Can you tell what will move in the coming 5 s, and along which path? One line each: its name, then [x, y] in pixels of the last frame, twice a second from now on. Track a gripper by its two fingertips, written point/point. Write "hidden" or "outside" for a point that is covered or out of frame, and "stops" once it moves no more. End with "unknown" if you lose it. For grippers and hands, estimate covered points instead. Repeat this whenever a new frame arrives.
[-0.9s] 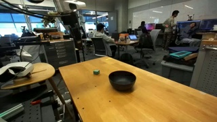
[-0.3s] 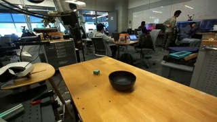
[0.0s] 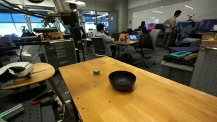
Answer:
gripper: [80, 46]/[77, 42] [81, 48]/[77, 43] [88, 50]/[86, 45] [94, 57]/[94, 52] [95, 62]/[98, 57] [96, 65]/[99, 60] [95, 70]/[99, 65] [93, 72]/[98, 68] [93, 73]/[97, 70] [94, 73]/[96, 71] [96, 71]/[97, 69]

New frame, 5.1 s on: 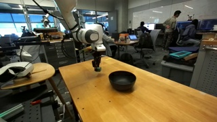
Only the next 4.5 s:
small green block: [98, 69] [105, 67] [111, 65] [116, 65] [119, 70] [121, 75] [122, 79] [122, 81] stops
gripper: [96, 71]/[98, 69] [100, 65]/[101, 63] [107, 64]/[109, 61] [116, 67]/[117, 64] [119, 74]/[121, 71] [119, 80]/[121, 77] [119, 80]/[122, 75] [119, 78]/[122, 72] [117, 72]/[119, 65] [111, 63]/[112, 58]

